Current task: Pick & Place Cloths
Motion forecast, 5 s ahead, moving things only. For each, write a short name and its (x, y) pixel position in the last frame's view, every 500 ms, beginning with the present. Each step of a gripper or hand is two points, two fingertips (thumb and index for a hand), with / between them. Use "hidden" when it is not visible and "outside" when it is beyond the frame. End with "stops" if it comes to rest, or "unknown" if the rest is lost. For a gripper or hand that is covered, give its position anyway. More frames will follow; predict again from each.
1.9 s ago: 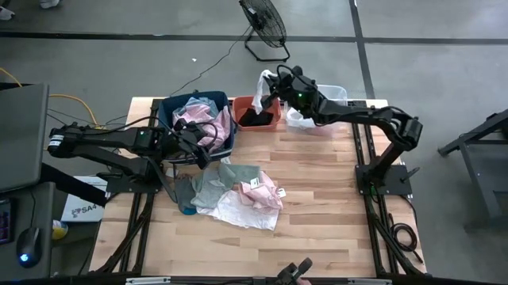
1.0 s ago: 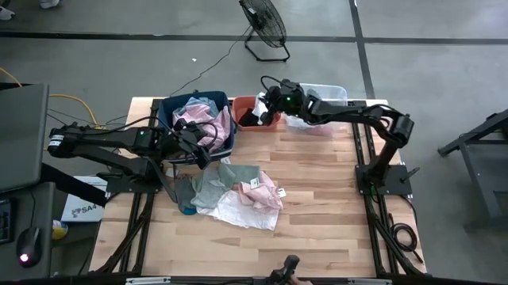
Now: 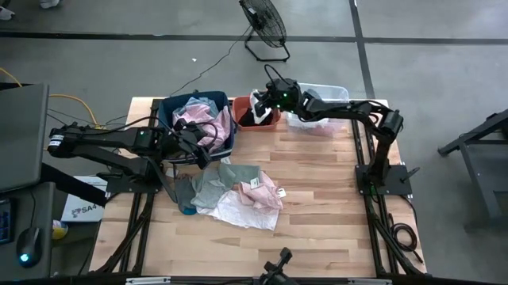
human hand: outside outside outside outside outside outside outside (282, 281)/(283, 273) (279, 278)/(279, 267) (275, 273)/(273, 260) outside
robot's right gripper: (254, 94)/(254, 94) (256, 97)/(256, 97) (254, 99)/(254, 99) (251, 99)/(256, 97) (253, 108)/(256, 106) (259, 135)/(259, 135) (256, 125)/(256, 125) (257, 120)/(257, 120) (254, 113)/(254, 113) (247, 103)/(247, 103) (261, 112)/(261, 112)

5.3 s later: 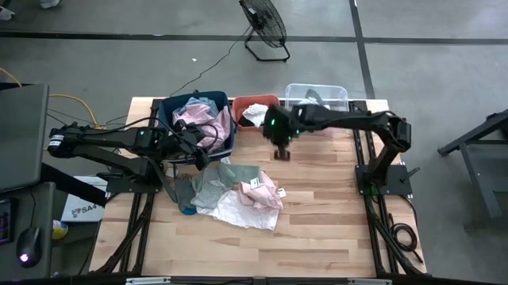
small pink cloth: (261, 192) (261, 192) (261, 192) (260, 193) (259, 194) (262, 189) (280, 150) (294, 106) (306, 97) (320, 95) (317, 102)
robot's right gripper: (272, 140)/(272, 139) (280, 185)/(277, 174) (268, 204)/(263, 192) (267, 203)/(262, 191) (265, 198)/(264, 197) (269, 177)/(269, 177) (286, 138)/(286, 138) (308, 89)/(308, 89) (338, 65)/(338, 65) (333, 74)/(333, 74) (319, 94)/(319, 94)

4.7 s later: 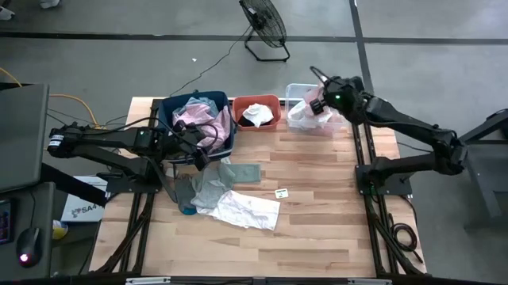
robot's left gripper: (206, 137)/(212, 146) (207, 138)/(213, 148) (218, 149)/(220, 160) (222, 153)/(223, 165) (221, 154)/(222, 165) (204, 159)/(206, 169) (189, 171)/(192, 181) (185, 185)/(186, 195) (185, 176)/(186, 186) (187, 195)/(187, 203) (188, 199)/(187, 207)
robot's right gripper: (326, 86)/(326, 86) (316, 99)/(316, 99) (317, 104)/(317, 104) (315, 105)/(320, 104) (316, 99)/(327, 96) (316, 106)/(326, 101) (310, 124)/(320, 116) (307, 131)/(316, 122) stops

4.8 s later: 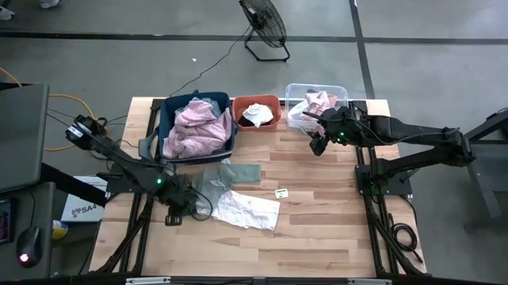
gray and teal sock: hidden hidden hidden hidden hidden (194, 190) (213, 176) (233, 149) (252, 117) (253, 104) (254, 105)
robot's left gripper: (184, 202)/(183, 209) (186, 200)/(186, 209) (186, 204)/(186, 207) (184, 201)/(184, 201) (178, 191)/(178, 191) (195, 180)/(195, 180) (213, 166)/(213, 166) (229, 140)/(229, 140) (246, 109)/(246, 109) (245, 96)/(245, 96) (248, 99)/(248, 99)
robot's right gripper: (308, 132)/(317, 123) (308, 132)/(317, 123) (308, 132)/(317, 123) (307, 136)/(315, 126) (307, 136)/(315, 127) (306, 137)/(314, 127) (301, 136)/(309, 125) stops

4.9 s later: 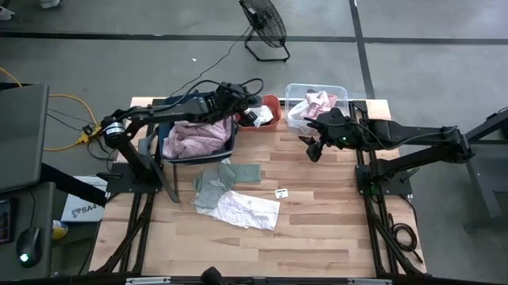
gray and teal sock: (253, 104) (256, 108) (258, 112) (260, 115) stops
robot's left gripper: (247, 98)/(247, 98) (253, 103)/(253, 103) (254, 113)/(254, 113) (253, 114)/(253, 114) (252, 113)/(256, 117) (250, 109)/(260, 117) (251, 109)/(260, 117) (249, 105)/(258, 114) (240, 132)/(245, 146) (229, 161)/(225, 176) (233, 169)/(225, 181)

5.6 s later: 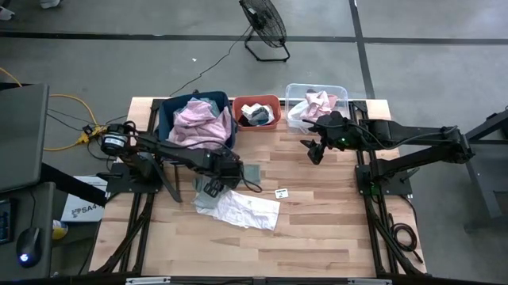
green sock: (232, 175) (232, 175) (232, 175) (233, 174) (237, 173) (240, 170) (243, 158) (253, 142) (262, 125) (262, 119) (263, 114)
light gray sock: (210, 188) (210, 188) (210, 188) (210, 188) (213, 187) (222, 182) (230, 175) (233, 174) stops
robot's left gripper: (233, 170)/(226, 182) (231, 169)/(225, 181) (226, 176)/(226, 177) (226, 173)/(226, 174) (232, 172)/(232, 172) (237, 168)/(237, 168) (245, 154)/(245, 154) (252, 140)/(252, 140) (257, 110)/(257, 111) (254, 83)/(255, 83) (260, 83)/(261, 83)

